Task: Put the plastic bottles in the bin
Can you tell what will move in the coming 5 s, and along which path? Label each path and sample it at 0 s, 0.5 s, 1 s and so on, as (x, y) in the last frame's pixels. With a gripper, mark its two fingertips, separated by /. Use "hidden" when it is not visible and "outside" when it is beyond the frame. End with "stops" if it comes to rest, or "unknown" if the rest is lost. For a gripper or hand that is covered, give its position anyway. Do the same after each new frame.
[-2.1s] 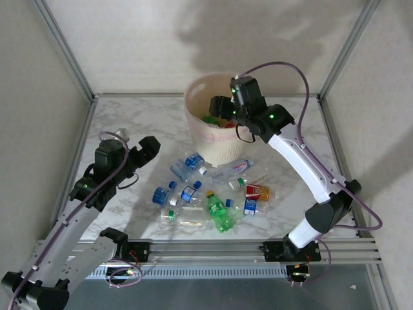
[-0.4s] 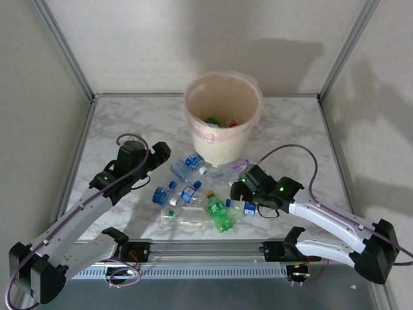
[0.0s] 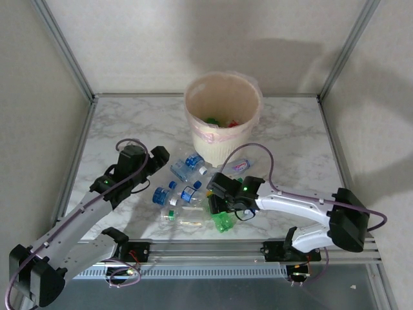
green bottle with yellow cap: (219, 212) (219, 212) (218, 212) (207, 163) (203, 117) (223, 91) (221, 112) (227, 117) stops
blue-label bottle with white cap: (161, 196) (161, 196) (161, 194) (161, 195) (161, 196) (161, 196) (161, 196) (161, 196) (161, 196) (161, 187) (162, 177)
robot's left gripper: (146, 161)/(160, 147) (143, 166)/(156, 152) (143, 166)/(155, 151) (140, 166)/(152, 151) (135, 166)/(147, 150) (125, 172)/(137, 154) (127, 184)/(139, 165) (134, 192)/(146, 173) (137, 192)/(149, 176) (140, 189)/(149, 177) (140, 181)/(148, 169)
robot's right gripper: (214, 205)/(231, 201) (208, 209)/(223, 203) (207, 212)/(221, 206) (198, 195)/(211, 189) (198, 97)/(215, 96) (215, 83)/(231, 84) (205, 88)/(228, 88) (183, 136)/(205, 129) (184, 153)/(203, 148) (182, 159)/(200, 154) (178, 161)/(196, 156)

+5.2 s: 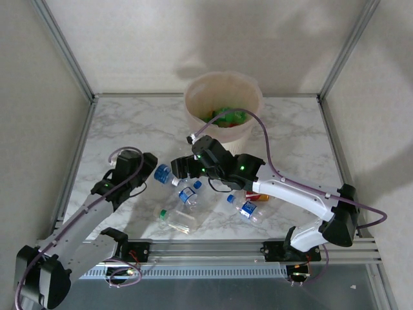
green bottle with yellow cap: (228, 117) (228, 117) (228, 117) (228, 117) (228, 117) (229, 117) (228, 119) (221, 120) stops
blue-label bottle with white cap: (163, 173) (168, 156) (173, 153) (183, 141) (207, 110) (224, 91) (217, 116) hidden hidden hidden hidden
robot's left gripper: (141, 167)/(148, 155) (151, 146)/(155, 135) (157, 143)/(160, 133) (153, 145)/(158, 128) (140, 142)/(149, 128) (148, 158)/(159, 144) (150, 163)/(162, 150) (140, 166)/(152, 151) (127, 166)/(136, 149) (128, 168)/(137, 151) (129, 170)/(139, 154)
robot's right gripper: (175, 162)/(194, 157) (166, 165)/(187, 158) (165, 163)/(182, 158) (168, 160)/(181, 157) (198, 108)/(212, 108) (220, 93)/(235, 95) (220, 92)/(241, 96) (188, 137)/(207, 131) (170, 201)/(186, 187) (170, 220)/(183, 205) (171, 224)/(184, 208)

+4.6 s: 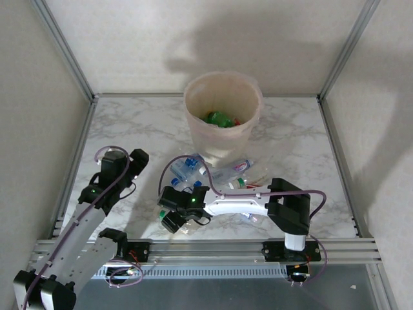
clear square bottle with green collar: (177, 221) (176, 220) (175, 218) (170, 194) (193, 146) (222, 92) (228, 93) (228, 108) (228, 117) stops
robot's left gripper: (128, 168)/(138, 152) (129, 171)/(139, 154) (130, 171)/(140, 155) (130, 171)/(140, 155) (131, 169)/(140, 153) (138, 171)/(147, 156) (149, 170)/(160, 157) (152, 172)/(164, 159) (157, 168)/(169, 156) stops
robot's right gripper: (169, 221)/(183, 206) (171, 224)/(184, 209) (172, 221)/(181, 209) (166, 201)/(176, 190) (191, 117)/(208, 113) (221, 83)/(236, 84) (220, 84)/(242, 86) (249, 107)/(272, 111) (259, 162)/(280, 170) (245, 185)/(266, 191) (233, 206)/(255, 206)

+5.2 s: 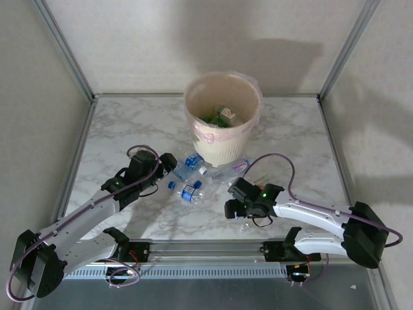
blue-label bottle with blue cap: (240, 211) (238, 213) (227, 199) (221, 135) (225, 94) (223, 104) (217, 114) (210, 112) (204, 113) stops
robot's left gripper: (157, 166)/(169, 154) (156, 166)/(168, 153) (156, 166)/(168, 154) (156, 166)/(167, 154) (155, 167)/(166, 154) (155, 168)/(166, 156) (156, 169)/(167, 156) (155, 171)/(165, 158) (153, 177)/(162, 164) stops
robot's right gripper: (230, 211)/(251, 209) (230, 213)/(245, 211) (218, 197)/(230, 195) (210, 124)/(224, 122) (218, 86)/(232, 87) (215, 87)/(236, 88) (195, 128)/(216, 121) (192, 182)/(210, 172) (186, 192)/(202, 182) (188, 200)/(203, 189) (188, 202)/(202, 192)

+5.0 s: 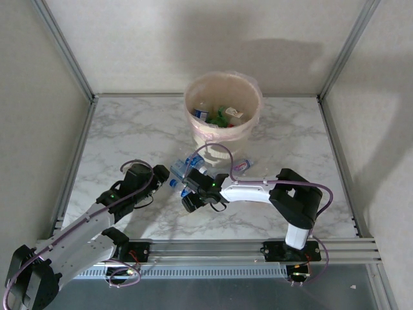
blue-label bottle with blue cap: (187, 193) (187, 193) (183, 187) (186, 141) (212, 77) (216, 88) (221, 110) (224, 120) stops
robot's left gripper: (152, 179)/(161, 166) (151, 179)/(161, 166) (147, 178)/(157, 165) (142, 176)/(152, 162) (143, 176)/(153, 162) (144, 177)/(154, 163) (144, 177)/(154, 163) (143, 174)/(155, 159) (149, 170)/(161, 156) (162, 165)/(176, 152) (166, 167)/(180, 155)
robot's right gripper: (188, 202)/(202, 192) (189, 202)/(200, 193) (186, 199)/(198, 190) (182, 152)/(198, 143) (207, 88)/(225, 88) (215, 98)/(231, 99) (212, 101)/(233, 102) (215, 97)/(238, 99) (214, 130)/(235, 126) (207, 158)/(226, 151) (209, 162)/(228, 156)

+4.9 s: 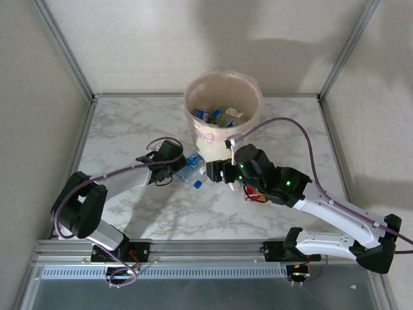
pale-blue-label bottle with blue cap: (185, 173) (181, 178) (181, 176) (182, 168) (183, 161) (184, 158) (184, 157) (185, 156) (189, 146) (210, 96) (219, 88)
robot's left gripper: (165, 167)/(179, 155) (166, 169)/(179, 159) (165, 169)/(175, 162) (164, 152)/(172, 142) (169, 140)/(173, 132) (171, 138)/(173, 132) (170, 138)/(172, 131) (171, 138)/(172, 131) (166, 139)/(170, 125) (142, 139)/(150, 123) (148, 152)/(158, 136)
robot's right gripper: (209, 162)/(228, 156) (208, 163)/(227, 157) (206, 164)/(225, 158) (198, 165)/(218, 158) (187, 160)/(208, 152) (183, 153)/(205, 146) (178, 156)/(199, 150) (173, 159)/(190, 153) (176, 157)/(188, 153) (203, 95)/(217, 94) (210, 89)/(227, 88)

